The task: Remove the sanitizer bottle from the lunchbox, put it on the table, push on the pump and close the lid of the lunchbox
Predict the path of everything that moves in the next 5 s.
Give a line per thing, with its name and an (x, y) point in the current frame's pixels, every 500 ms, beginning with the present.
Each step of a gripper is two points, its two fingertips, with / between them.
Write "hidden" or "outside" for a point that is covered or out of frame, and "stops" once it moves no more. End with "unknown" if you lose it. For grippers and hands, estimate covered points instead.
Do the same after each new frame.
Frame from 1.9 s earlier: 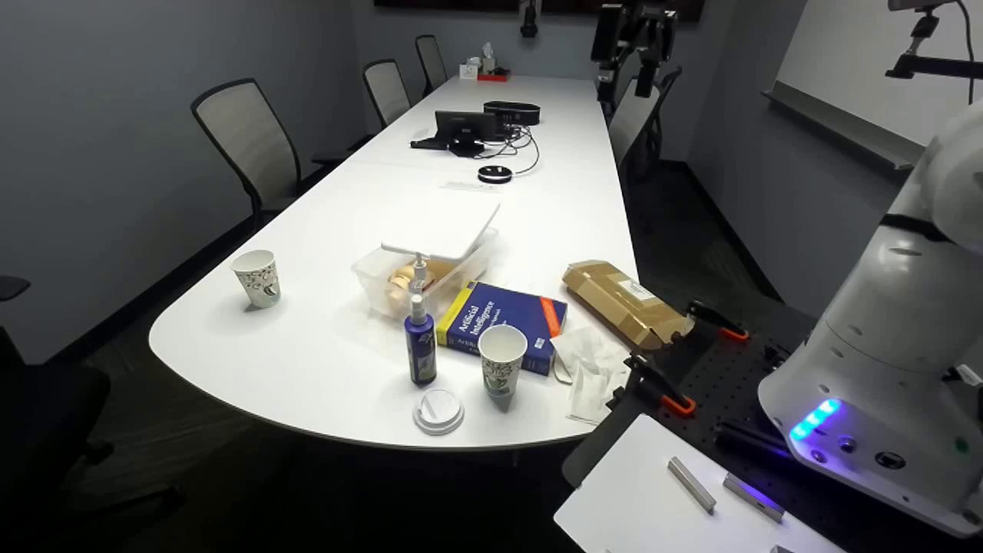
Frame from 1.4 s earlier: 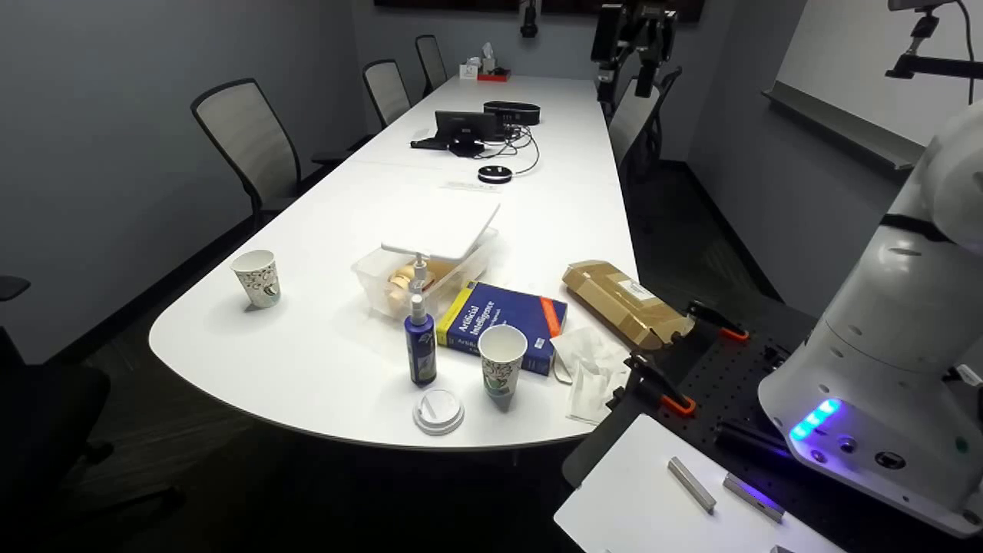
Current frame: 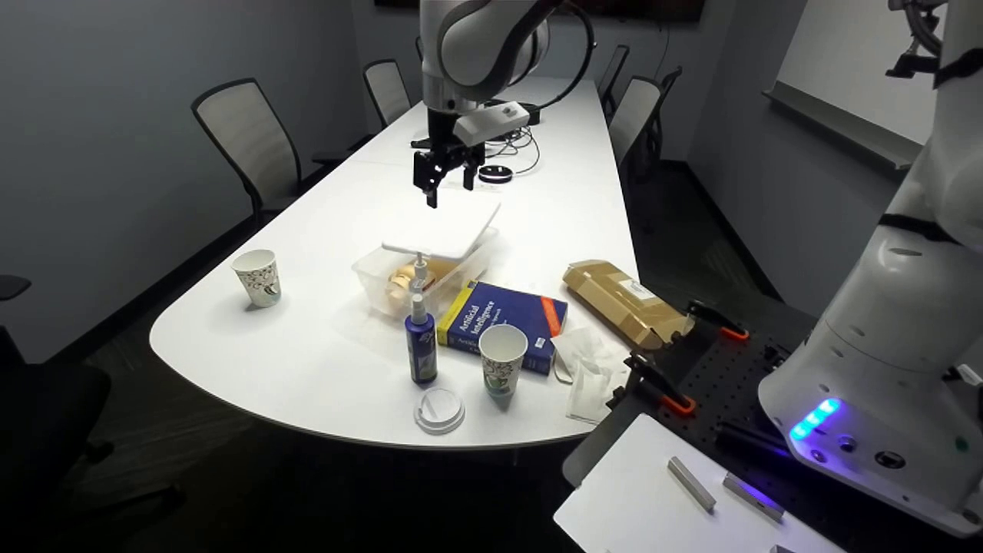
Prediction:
clear sanitizer pump bottle: (421, 289) (421, 289) (421, 289) (421, 289) (421, 288) (416, 281) (403, 249) (413, 189) (483, 168) (527, 199) (528, 232)
gripper: (466, 189)/(433, 205) (435, 226)/(404, 243) (433, 243)/(401, 259) (431, 255)/(407, 267) (425, 256)/(418, 260) (420, 251)/(413, 254) (403, 213)/(396, 215) (412, 144)/(403, 145) (500, 128)/(491, 129) (539, 166)/(530, 166) (539, 202)/(530, 202)

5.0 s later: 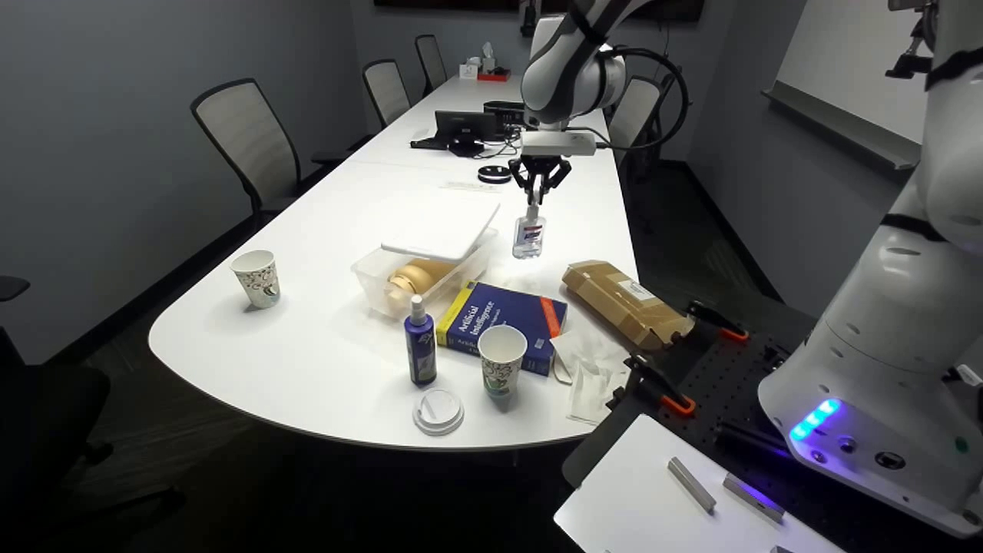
clear sanitizer pump bottle: (528, 232) (518, 246) (510, 251) stops
gripper: (539, 202)/(530, 202) (528, 217)/(520, 217) (518, 221)/(510, 221) (518, 225)/(507, 225) (523, 214)/(492, 213) (503, 181)/(466, 183) (507, 178)/(474, 180) (518, 198)/(507, 199) (512, 209)/(512, 209) (512, 213)/(512, 213) (513, 218)/(513, 218)

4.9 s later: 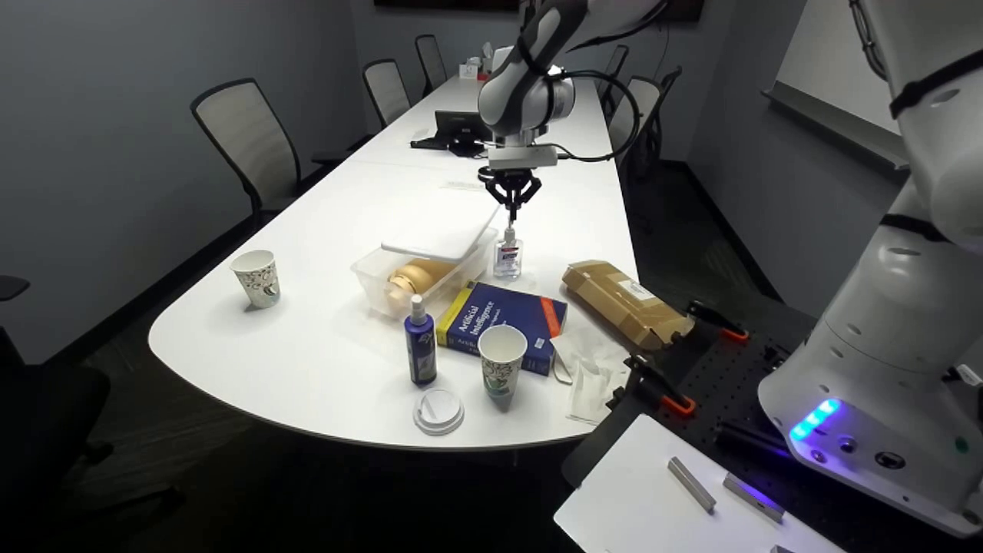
gripper: (513, 218)/(513, 218) (513, 218)/(512, 218) (513, 220)/(513, 220) (514, 223)/(513, 223) (513, 222)/(513, 222) (513, 218)/(513, 218) (510, 195)/(496, 196) (478, 190)/(443, 198) (459, 215)/(429, 228) (455, 232)/(432, 244) (449, 248)/(426, 259)

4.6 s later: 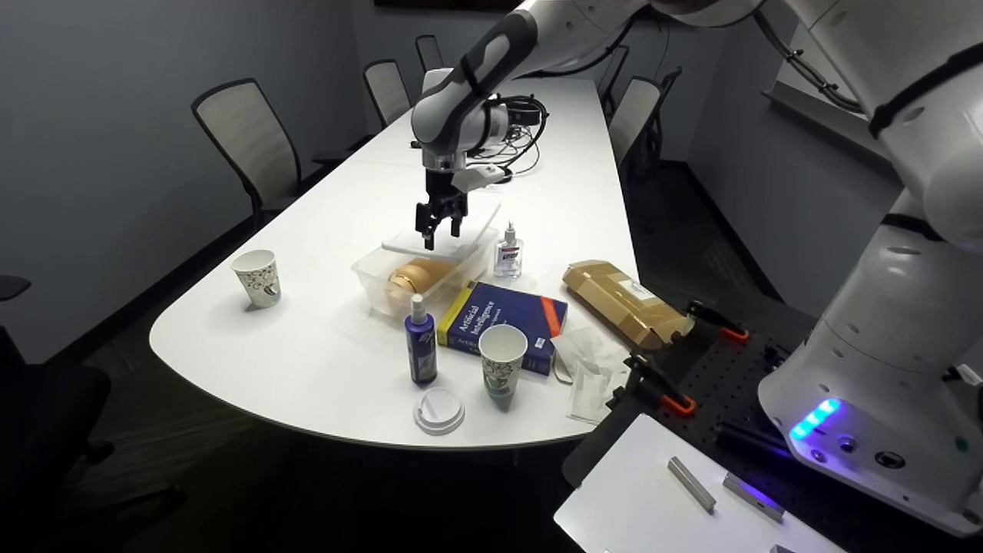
white lunchbox lid: (442, 226) (441, 230) (438, 234) (429, 238) (426, 240) stops
gripper: (454, 236)/(431, 248) (448, 251)/(425, 262) (442, 263)/(418, 273) (429, 262)/(405, 272) (420, 262)/(395, 271) (418, 266)/(394, 274) (412, 271)/(385, 276) (410, 273)/(382, 274) (408, 275)/(379, 274) (403, 260)/(374, 259) (416, 268)/(387, 269)

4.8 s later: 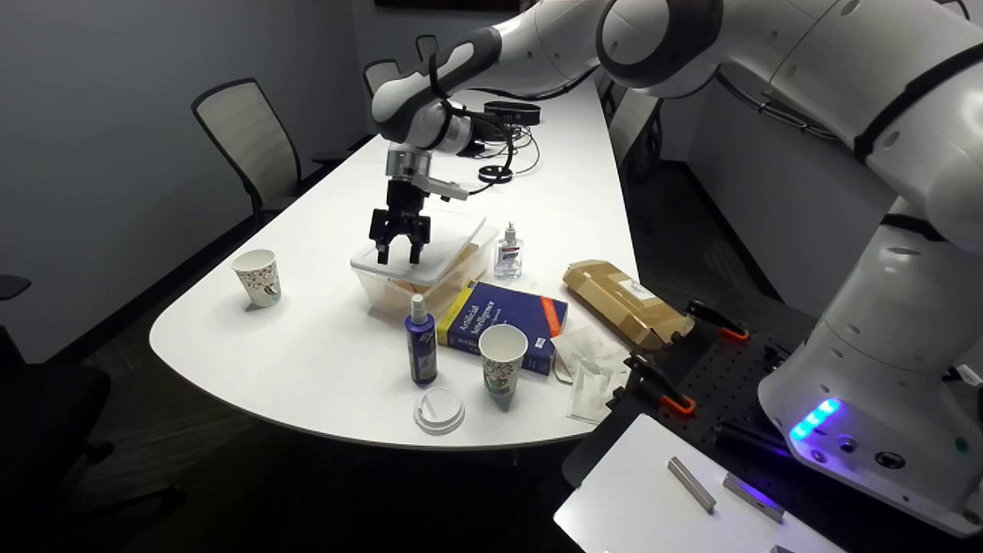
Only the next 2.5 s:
gripper: (412, 264)/(384, 264) (414, 272)/(386, 274) (406, 278)/(377, 280) (404, 278)/(375, 280) (395, 247)/(363, 248) (408, 196)/(371, 199)

